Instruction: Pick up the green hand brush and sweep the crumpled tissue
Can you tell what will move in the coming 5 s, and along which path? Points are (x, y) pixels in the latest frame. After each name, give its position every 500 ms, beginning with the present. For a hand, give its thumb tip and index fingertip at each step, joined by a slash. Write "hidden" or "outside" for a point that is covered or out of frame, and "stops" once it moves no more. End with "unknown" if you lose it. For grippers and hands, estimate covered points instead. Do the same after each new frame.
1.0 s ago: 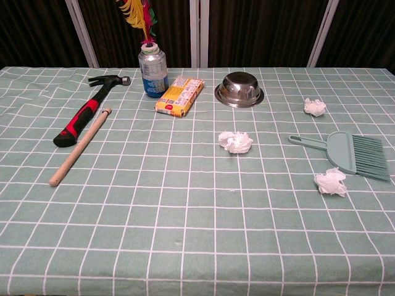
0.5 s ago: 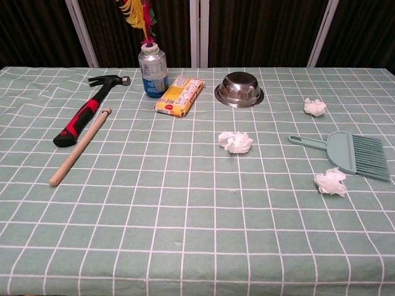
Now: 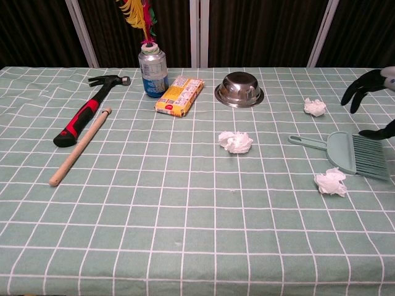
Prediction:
green hand brush: (346, 154) (346, 154) (346, 154) (345, 153) (347, 133) (339, 103) (306, 106) (282, 106) (287, 96) (286, 111) (251, 115)
small crumpled white tissue: (315, 107) (315, 107) (315, 107) (315, 107) (315, 107) (315, 107) (311, 109) (305, 111) (302, 114) (292, 118) (252, 131)
right robot hand: (359, 133)/(343, 104) (314, 142)/(305, 123) (311, 147)/(302, 131) (306, 148)/(299, 133) (307, 127)/(300, 114) (303, 98)/(295, 86) (273, 99)/(265, 89) (253, 95)/(245, 83) (260, 81)/(254, 69) (258, 94)/(252, 84) (226, 93)/(220, 82)

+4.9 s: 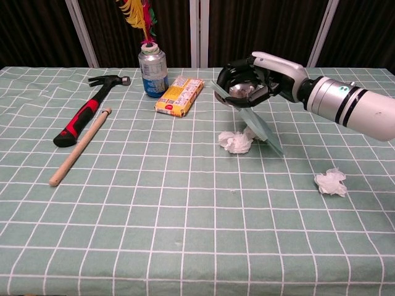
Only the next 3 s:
green hand brush: (252, 121) (248, 92) (320, 123) (353, 165) (292, 145) (251, 127) (276, 96)
small crumpled white tissue: (253, 131) (246, 131) stops
crumpled white tissue: (330, 183) (330, 183) (330, 183) (321, 179) (286, 164) (259, 152) (254, 150)
right robot hand: (225, 99)/(219, 89) (231, 69)/(225, 54) (299, 97)/(294, 81) (323, 136)/(320, 121) (264, 120)/(263, 107) (222, 102)/(223, 87) (249, 72)/(248, 57)

